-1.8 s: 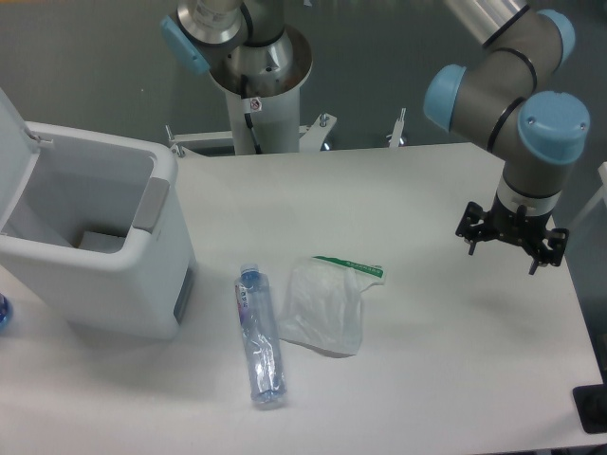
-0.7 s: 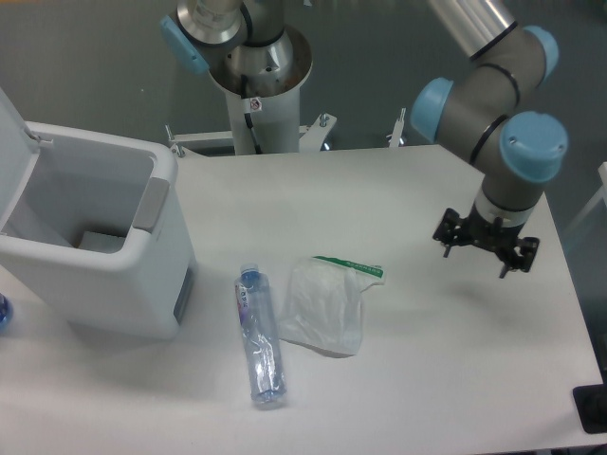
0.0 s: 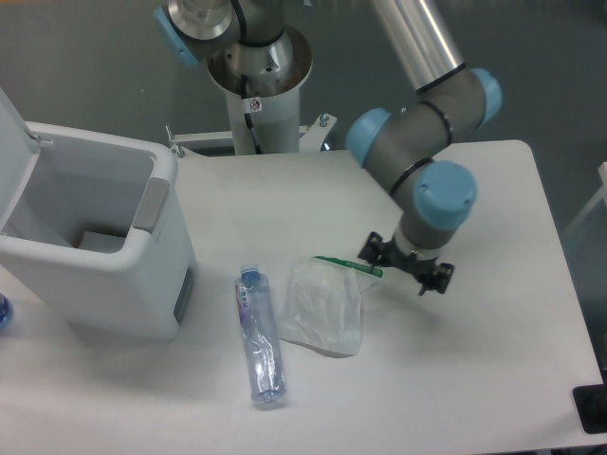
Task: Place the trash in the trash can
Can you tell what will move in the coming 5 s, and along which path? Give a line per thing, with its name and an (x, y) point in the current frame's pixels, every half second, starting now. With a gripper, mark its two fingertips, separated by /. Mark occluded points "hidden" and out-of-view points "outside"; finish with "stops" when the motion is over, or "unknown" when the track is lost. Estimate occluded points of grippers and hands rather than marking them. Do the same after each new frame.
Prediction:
white plastic bag with green strip: (326, 303) (326, 303) (321, 305) (320, 316) (338, 318) (335, 319) (281, 282) (161, 201) (123, 196) (85, 192) (85, 210)
gripper: (425, 287)/(378, 267) (378, 296)/(332, 277) (351, 292)/(322, 280) (345, 294)/(345, 294) (373, 289)/(373, 289) (367, 299)/(367, 299) (309, 266)/(309, 266) (199, 192)/(199, 192) (95, 186)/(95, 186) (87, 174)/(65, 159) (138, 186)/(76, 144)

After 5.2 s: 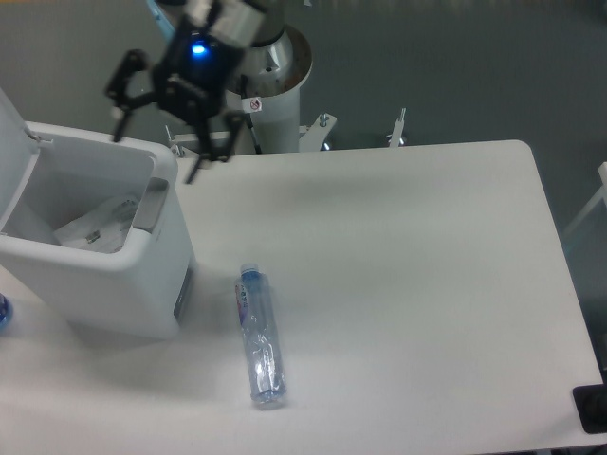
gripper: (187, 181)/(122, 144) (332, 204)/(266, 178) (444, 241)/(385, 222) (474, 242)/(420, 227) (411, 262)/(359, 248) (364, 302)/(310, 299) (316, 347)/(263, 346) (294, 363)/(242, 365) (281, 366)/(251, 368) (279, 379)/(258, 380) (302, 384)/(276, 385)

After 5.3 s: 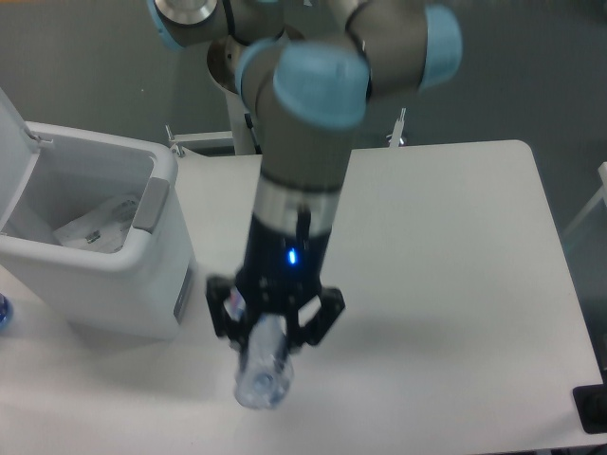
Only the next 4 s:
clear plastic bottle: (259, 343) (177, 289) (94, 234) (37, 196) (66, 214) (96, 232) (112, 243) stops
gripper: (276, 369)/(245, 367) (180, 293)/(143, 279) (54, 223)/(18, 202) (20, 222)/outside (52, 203)/outside (144, 190)/(75, 146) (313, 236)/(243, 208) (434, 275)/(369, 266) (459, 246)/(403, 243)

